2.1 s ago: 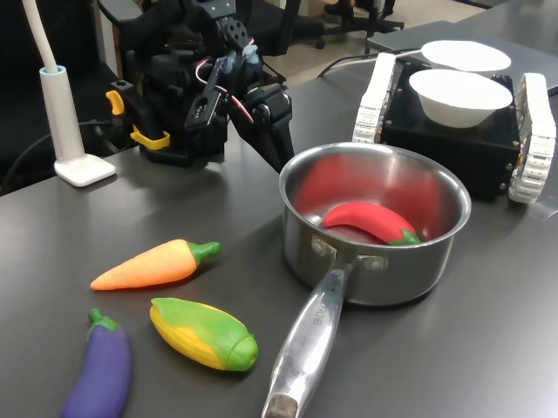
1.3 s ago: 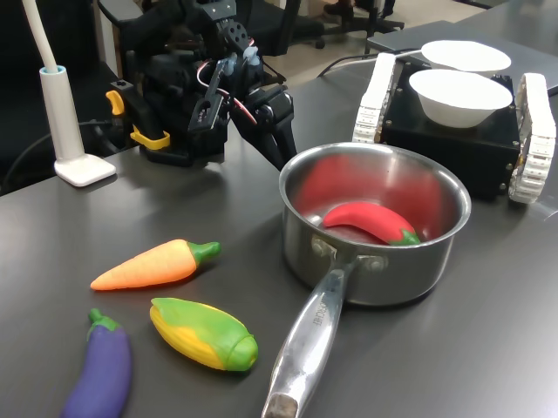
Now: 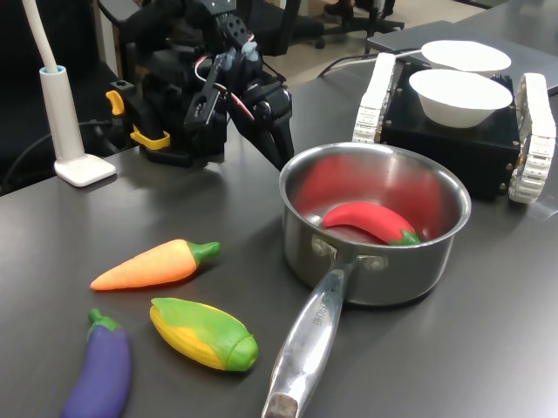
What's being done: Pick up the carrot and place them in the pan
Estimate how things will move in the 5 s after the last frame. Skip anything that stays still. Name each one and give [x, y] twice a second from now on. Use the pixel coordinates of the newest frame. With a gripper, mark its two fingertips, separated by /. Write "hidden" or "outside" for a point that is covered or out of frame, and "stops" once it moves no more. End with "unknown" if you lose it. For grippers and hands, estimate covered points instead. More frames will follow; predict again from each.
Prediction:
black robot gripper: [285, 173]/[289, 172] [276, 159]/[280, 158] [265, 144]/[269, 143] [251, 135]/[254, 135] [231, 140]/[233, 142] [205, 154]/[208, 156] [181, 163]/[184, 165] [163, 170]/[166, 172] [152, 187]/[155, 189] [153, 198]/[165, 206] [156, 210]/[171, 227]

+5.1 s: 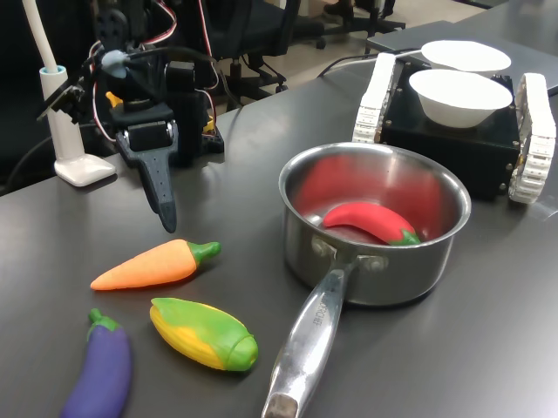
orange toy carrot: [157, 265] [157, 265] [157, 265] [157, 265] [157, 265] [155, 257] [153, 250] [142, 230] [140, 170] [137, 85] [153, 3]
black robot gripper: [156, 212]/[172, 232] [164, 223]/[179, 247] [164, 233]/[176, 261] [162, 244]/[171, 276] [160, 255]/[167, 290] [160, 252]/[165, 278] [160, 249]/[164, 266] [149, 228]/[152, 244] [149, 171]/[151, 184] [142, 85]/[142, 95] outside

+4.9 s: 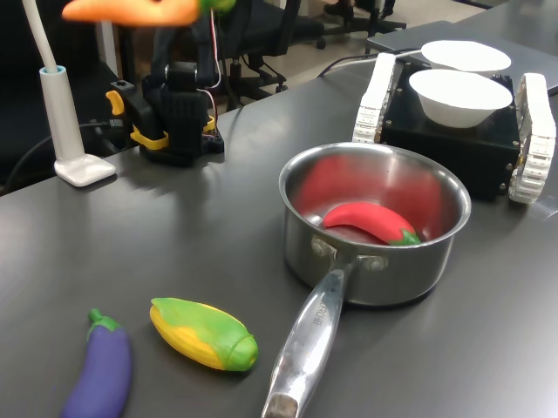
orange toy carrot: [153, 3] hidden [259, 17] [327, 51] [348, 74] [356, 90] [364, 106] [378, 106] [385, 98] hidden hidden
black robot gripper: outside outside outside [330, 55]/[346, 52] [350, 77]/[367, 74] [358, 93]/[374, 91] [365, 110]/[382, 108] [374, 118]/[407, 98] [375, 118]/[414, 89] [389, 118]/[436, 50] [388, 96]/[425, 39]

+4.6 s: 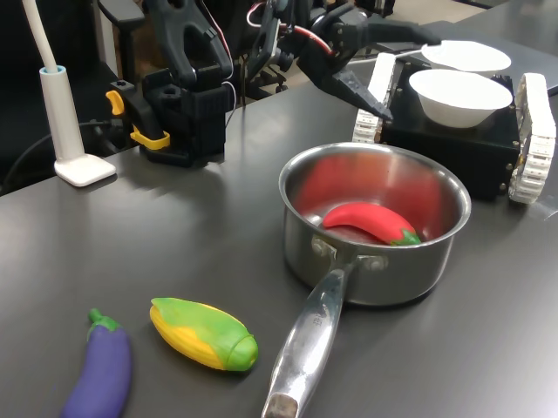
black robot gripper: [391, 118]/[440, 42] [387, 90]/[421, 38] [383, 62]/[403, 34] [379, 33]/[384, 30] [360, 59]/[364, 56] [340, 85]/[344, 82] [320, 111]/[323, 108] [308, 140]/[313, 137] [299, 162]/[305, 159] [293, 174]/[299, 171] [293, 174]/[299, 171]

